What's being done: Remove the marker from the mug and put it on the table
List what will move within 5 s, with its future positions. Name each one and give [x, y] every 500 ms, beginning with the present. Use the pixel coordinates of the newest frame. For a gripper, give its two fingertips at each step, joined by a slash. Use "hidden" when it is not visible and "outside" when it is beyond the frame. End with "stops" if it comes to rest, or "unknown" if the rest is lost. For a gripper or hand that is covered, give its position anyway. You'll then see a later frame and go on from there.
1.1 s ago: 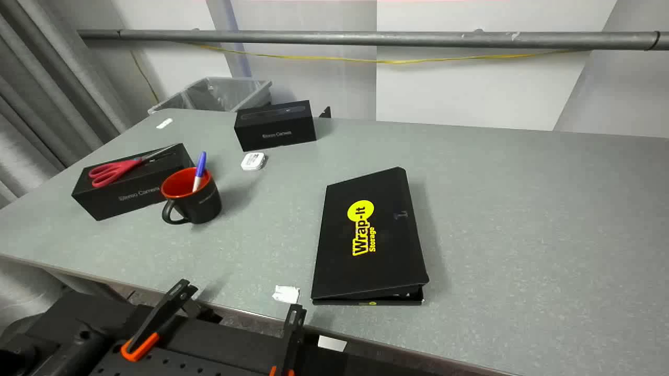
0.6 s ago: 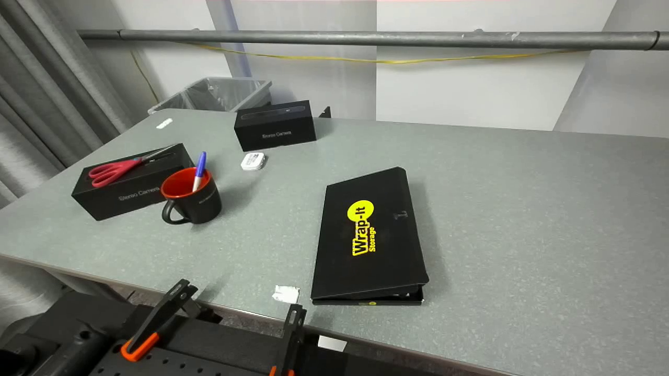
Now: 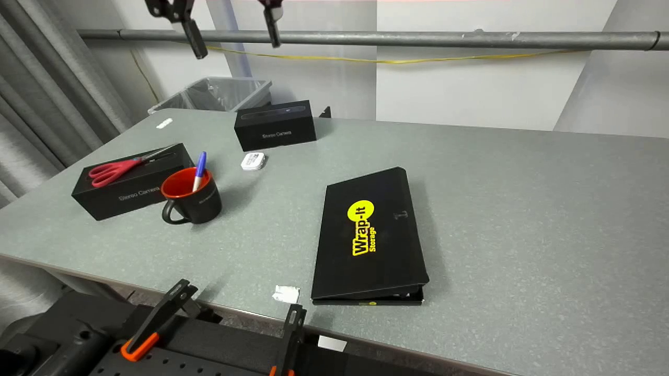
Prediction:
blue-capped marker: [195, 182] [195, 182] [195, 182] [195, 182] [195, 182] [195, 182] [193, 182] [187, 169] [196, 138] [229, 141] [256, 191]
gripper: [277, 42]/[209, 54] [261, 60]/[195, 70] [249, 93]/[190, 96] [233, 137]/[182, 139] [224, 152]/[176, 156] [217, 164]/[177, 166] [197, 161]/[187, 161] [193, 151]/[189, 151] [180, 93]/[176, 93] [249, 116]/[245, 115] [263, 166]/[259, 166]

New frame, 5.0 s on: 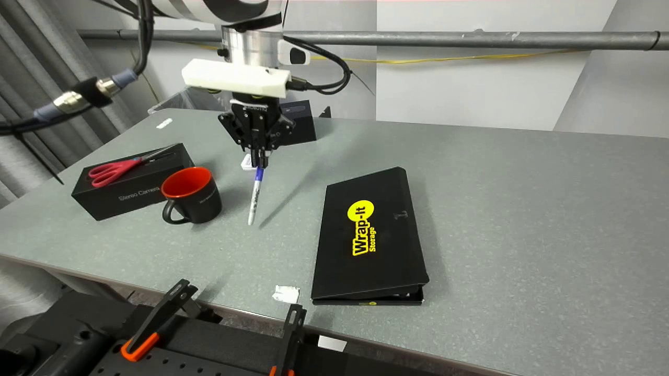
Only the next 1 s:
blue-capped marker: [256, 191] [248, 200] [243, 203]
gripper: [263, 166]/[259, 166] [252, 178]/[249, 178] [257, 170]/[230, 167]

